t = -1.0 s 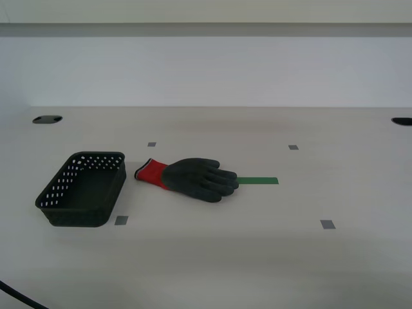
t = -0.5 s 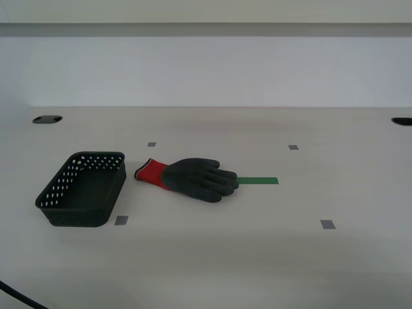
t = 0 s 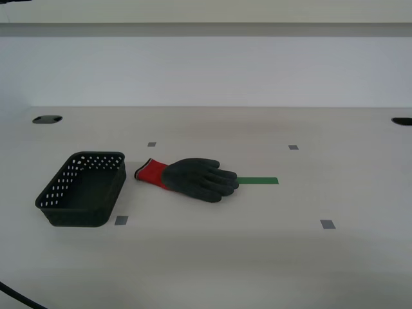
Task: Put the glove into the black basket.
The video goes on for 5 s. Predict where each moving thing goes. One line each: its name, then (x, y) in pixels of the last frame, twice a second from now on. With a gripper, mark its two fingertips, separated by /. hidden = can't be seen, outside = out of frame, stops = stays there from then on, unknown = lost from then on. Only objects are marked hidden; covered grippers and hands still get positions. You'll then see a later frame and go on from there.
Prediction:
dark work glove with red cuff: (189, 178) (189, 178) (189, 178) (189, 178) (189, 178) (189, 178) (187, 177) (183, 177) (185, 179) (209, 157) (253, 104)
robot's left gripper: outside (103, 30)/(103, 30) (165, 44)/(165, 44) (188, 117)/(188, 117) (216, 146)/(216, 146) (211, 163)/(214, 166) (187, 174)/(205, 186) (182, 173)/(196, 184) (188, 179)/(188, 179) (226, 143)/(226, 143) (253, 95)/(253, 95)

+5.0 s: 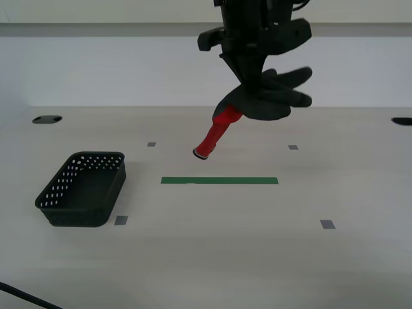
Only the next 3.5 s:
dark work glove with red cuff: (253, 104) (211, 54) (121, 18) (61, 75) (56, 117) (60, 129) (75, 190) (75, 190)
robot's left gripper: (253, 95)/(253, 95) (242, 32)/(242, 32) outside (55, 51)/(56, 51) (58, 118)/(59, 119) (56, 116)/(57, 116) (44, 114)/(69, 118) (50, 115)/(65, 117)

